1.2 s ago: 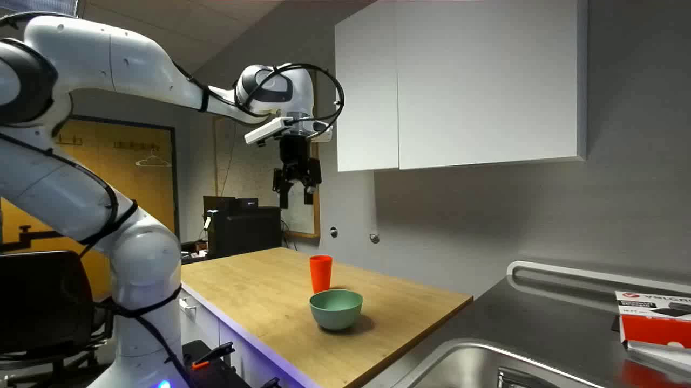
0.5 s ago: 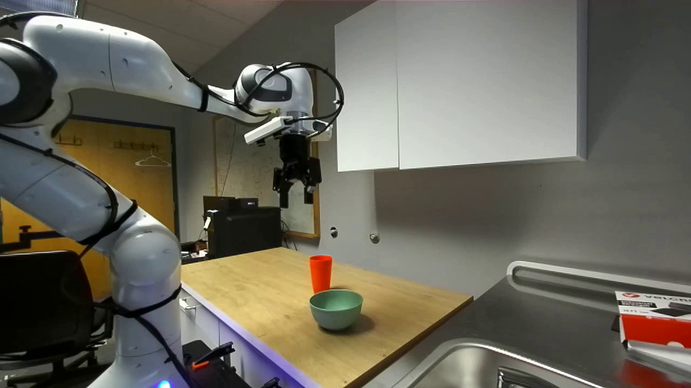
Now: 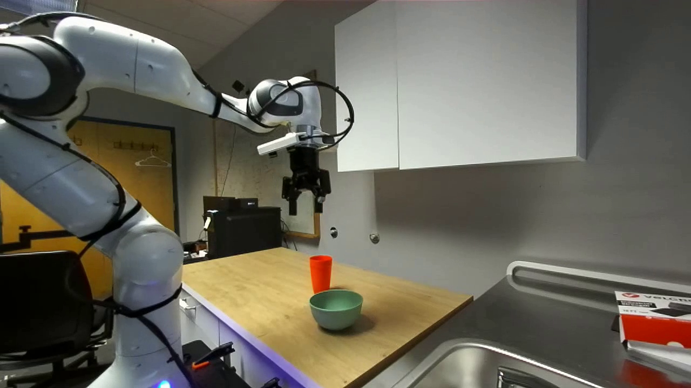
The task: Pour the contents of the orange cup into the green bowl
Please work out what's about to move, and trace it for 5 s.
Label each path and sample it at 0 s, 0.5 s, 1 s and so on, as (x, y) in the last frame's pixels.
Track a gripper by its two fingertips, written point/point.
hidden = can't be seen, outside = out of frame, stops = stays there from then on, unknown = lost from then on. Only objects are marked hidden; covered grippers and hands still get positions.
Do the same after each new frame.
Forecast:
orange cup: (321, 274) (321, 274) (321, 274) (321, 274) (321, 274) (321, 274) (321, 274) (321, 274) (325, 270) (330, 266) (340, 257)
gripper: (319, 212)/(294, 215) (332, 231)/(310, 227) (335, 235)/(314, 230) (336, 243)/(317, 238) (330, 249)/(313, 241) (322, 252)/(308, 242) (321, 261)/(307, 251) (320, 264)/(310, 256) (319, 262)/(317, 260) (324, 254)/(323, 254) (341, 238)/(340, 237)

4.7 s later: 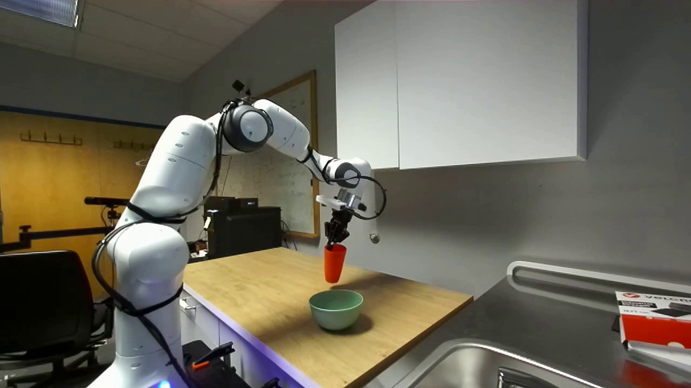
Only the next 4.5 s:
orange cup: (334, 263) (344, 254) (346, 252) (338, 260) (333, 269) (332, 259) (334, 250) hidden hidden (348, 254)
gripper: (329, 250)/(328, 249) (345, 235)/(345, 234) (341, 239)/(340, 238) (330, 253)/(330, 252) (325, 262)/(325, 261) (323, 252)/(322, 251) (323, 246)/(322, 246) (327, 257)/(326, 256) (332, 265)/(331, 264) (335, 261)/(334, 260)

